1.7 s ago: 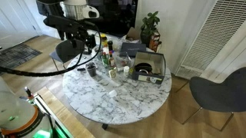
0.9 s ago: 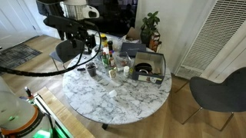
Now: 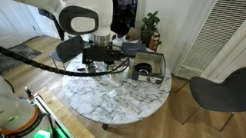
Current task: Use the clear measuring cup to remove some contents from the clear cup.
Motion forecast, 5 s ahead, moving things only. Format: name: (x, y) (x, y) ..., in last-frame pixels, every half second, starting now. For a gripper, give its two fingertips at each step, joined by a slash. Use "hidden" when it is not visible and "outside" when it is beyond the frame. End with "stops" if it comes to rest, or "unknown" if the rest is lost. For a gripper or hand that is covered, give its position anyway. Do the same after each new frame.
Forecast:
gripper: (107, 69)/(90, 69) (110, 68)/(95, 69) (115, 79)/(102, 84) (118, 91)/(105, 96) (119, 94)/(107, 99) (118, 92)/(106, 97) (121, 92)/(111, 97) (125, 96)/(115, 102) (122, 99)/(114, 104) (121, 99)/(115, 102) (120, 96)/(115, 100)

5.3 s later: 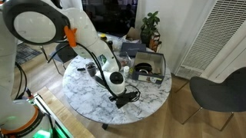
clear measuring cup: hidden hidden (113, 95) (112, 96) (110, 97) (99, 87) (88, 77) (87, 73) (87, 70) (87, 68) (89, 69)
gripper: (121, 96)/(115, 100) (122, 96)/(117, 99) (122, 97)/(118, 100) (119, 99)/(119, 100) (116, 101)/(115, 102) (102, 99)/(102, 99) (90, 79)/(90, 79) (84, 67)/(83, 67) (85, 67)/(85, 67) (90, 68)/(89, 68) (92, 69)/(91, 69)

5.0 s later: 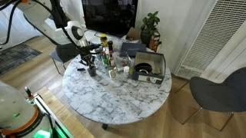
clear measuring cup: (89, 69) (88, 68) (86, 68) (87, 67) (90, 67) (91, 67) (92, 68) (97, 66) (100, 64) stops
gripper: (92, 69)/(91, 69) (94, 68)/(93, 68) (90, 69)/(89, 69) (89, 68)/(89, 68) (93, 69)/(92, 69) (92, 70)/(92, 70) (96, 69)/(95, 69) (100, 65)/(100, 66) (104, 62)/(103, 62) stops

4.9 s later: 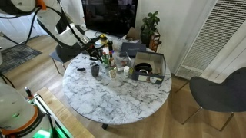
clear measuring cup: (98, 64) (97, 65) (96, 66) (97, 66) hidden hidden hidden hidden hidden (103, 75) (105, 78)
gripper: (103, 62)/(103, 62) (103, 62)/(102, 63) (102, 64)/(101, 65) (104, 63)/(104, 63) (107, 68)/(107, 68) (107, 69)/(107, 69) (109, 67)/(108, 68) (106, 65)/(106, 65) (104, 66)/(104, 66) (109, 80)/(109, 81) (109, 82)/(109, 82)

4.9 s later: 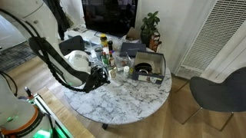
clear measuring cup: (105, 78) (106, 79) (107, 81) (107, 83) (109, 84) (108, 85) stops
gripper: (109, 82)/(109, 82) (111, 82)/(110, 82) (111, 87)/(111, 87) (111, 88)/(111, 88) (113, 86)/(113, 87) (111, 88)/(111, 89) (111, 87)/(111, 90) (111, 83)/(109, 90) (110, 82)/(107, 90) (114, 84)/(111, 93) (117, 86)/(112, 96)

